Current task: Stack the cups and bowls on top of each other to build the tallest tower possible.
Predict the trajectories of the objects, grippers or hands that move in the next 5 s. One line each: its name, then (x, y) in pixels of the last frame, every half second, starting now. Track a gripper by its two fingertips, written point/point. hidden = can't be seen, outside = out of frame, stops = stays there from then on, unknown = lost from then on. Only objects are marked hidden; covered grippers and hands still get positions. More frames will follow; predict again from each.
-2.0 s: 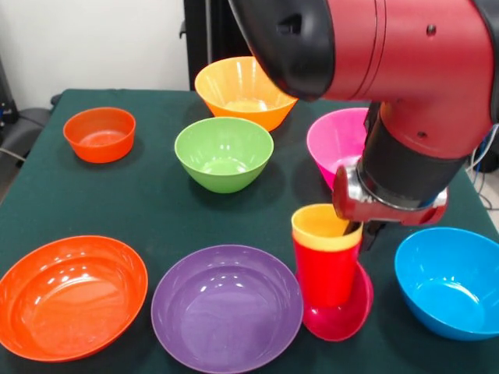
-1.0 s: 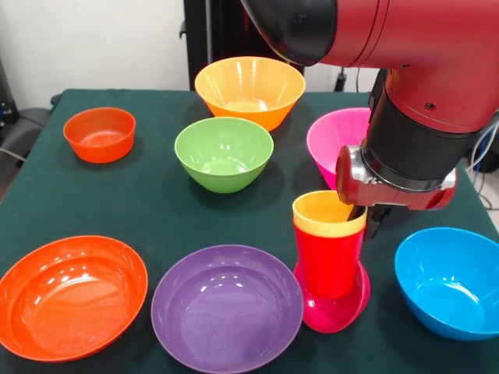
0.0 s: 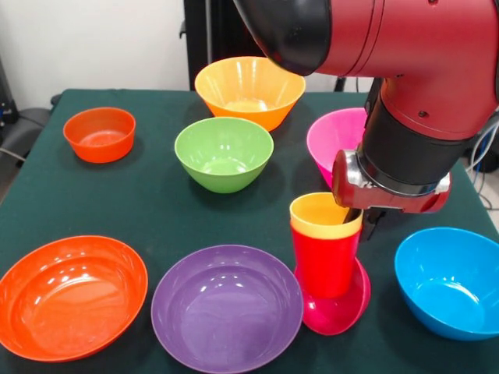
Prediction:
yellow cup: (326, 238) (324, 242) (326, 272) (324, 286) (318, 292) (313, 298) (313, 301) (321, 326) (302, 338) (269, 347) (239, 350)
red cup: (325, 256) (324, 259) (327, 290) (325, 305) (319, 310) (314, 316) (315, 319) (322, 344) (305, 357) (274, 366) (244, 369)
small crimson bowl: (332, 293) (332, 293) (333, 295) (335, 298) (336, 302) (334, 305) (335, 301) (344, 268) (345, 264) (348, 264) (349, 264)
shallow purple bowl: (227, 309) (227, 309) (226, 309) (222, 308) (214, 307) (208, 307) (208, 307) (208, 307) (207, 304) (205, 295) (205, 286)
wide shallow orange bowl: (69, 298) (69, 298) (69, 298) (69, 298) (65, 298) (59, 298) (58, 298) (58, 298) (56, 297) stops
gripper: (359, 239)/(359, 239) (357, 242)/(357, 242) (360, 273)/(360, 273) (358, 287)/(358, 287) (349, 292)/(349, 292) (346, 298)/(346, 298) (346, 300)/(346, 300) (355, 323)/(355, 323) (352, 335)/(352, 335) (313, 342)/(313, 342) (274, 344)/(274, 344)

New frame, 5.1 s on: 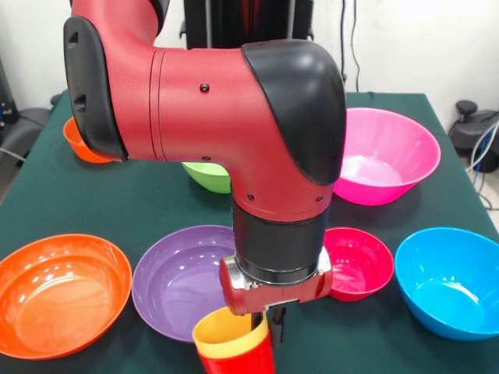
yellow cup: (234, 351) (240, 352) (239, 352) (236, 352) (229, 355) (215, 345) (210, 333) (212, 329) (225, 318) (229, 313) (222, 312)
red cup: (239, 369) (245, 371) (243, 371) (241, 371) (235, 372) (220, 365) (215, 353) (217, 349) (231, 338) (235, 332) (228, 331)
gripper: (272, 344)/(272, 344) (278, 345)/(278, 345) (277, 345)/(277, 345) (275, 345)/(275, 345) (269, 345)/(269, 345) (256, 331)/(256, 331) (253, 319)/(253, 319) (254, 316)/(254, 316) (263, 303)/(263, 303) (267, 299)/(267, 299) (259, 299)/(259, 299)

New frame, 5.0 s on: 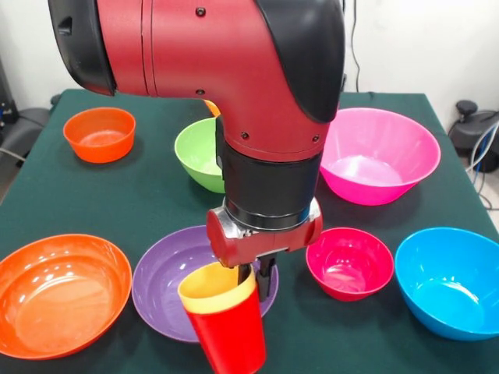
yellow cup: (221, 312) (218, 314) (211, 317) (190, 317) (165, 309) (168, 275) (185, 250) (190, 245) (183, 249) (187, 257) (204, 268)
red cup: (227, 330) (224, 332) (215, 335) (194, 335) (169, 328) (172, 291) (190, 266) (196, 261) (187, 265) (188, 274) (204, 285)
shallow purple bowl: (205, 284) (204, 277) (204, 275) (204, 270) (205, 268) (215, 248) (224, 228) (227, 223) stops
gripper: (259, 299)/(259, 299) (252, 301)/(252, 301) (248, 307)/(248, 307) (228, 306)/(228, 306) (203, 303)/(203, 303) (198, 269)/(198, 269) (221, 238)/(221, 238) (227, 237)/(227, 237) (215, 242)/(215, 242) (218, 251)/(218, 251) (238, 262)/(238, 262)

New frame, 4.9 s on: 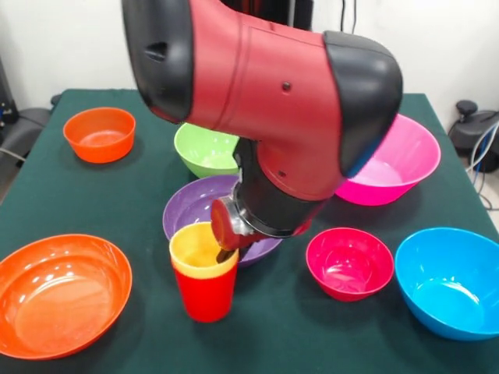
yellow cup: (204, 265) (202, 275) (198, 286) (191, 294) (189, 284) (186, 278) (184, 282) (184, 287) stops
red cup: (205, 282) (203, 292) (198, 303) (191, 311) (190, 301) (187, 294) (184, 298) (184, 302) stops
gripper: (234, 259)/(234, 259) (240, 268)/(240, 268) (228, 280)/(228, 280) (222, 290)/(222, 290) (219, 281)/(219, 281) (218, 272)/(218, 272) (215, 277)/(215, 277) (226, 278)/(194, 282) (223, 280)/(190, 284) (232, 269)/(199, 273) (241, 251)/(207, 255)

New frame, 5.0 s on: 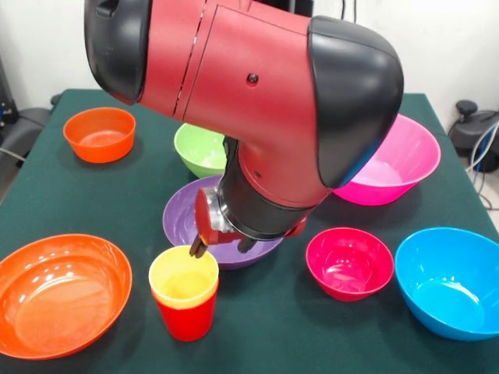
small crimson bowl: (349, 264) (349, 264) (349, 264) (349, 264) (349, 264) (349, 264) (349, 264) (349, 264) (349, 264) (349, 264) (361, 265)
gripper: (241, 251)/(208, 255) (251, 246)/(217, 250) (288, 244)/(253, 250) (319, 245)/(285, 254) (347, 261)/(314, 271) (359, 267)/(325, 278) (353, 280)/(321, 291) (346, 289)/(316, 298) (344, 289)/(315, 299) (338, 291)/(320, 297) (335, 286)/(335, 286)

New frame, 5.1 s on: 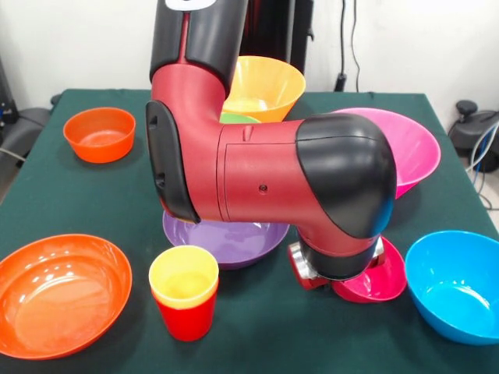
small crimson bowl: (364, 265) (361, 262) (351, 254) (340, 241) (335, 219) (306, 183) (245, 125) (221, 104) (214, 145) (201, 171) (187, 182)
gripper: (335, 285)/(335, 285) (335, 277)/(335, 277) (315, 272)/(315, 272) (303, 262)/(303, 262) (300, 236)/(300, 236) (276, 213)/(276, 213) (217, 153)/(217, 153) (201, 137)/(201, 137) (195, 176)/(195, 176) (182, 203)/(182, 203) (165, 213)/(165, 213)

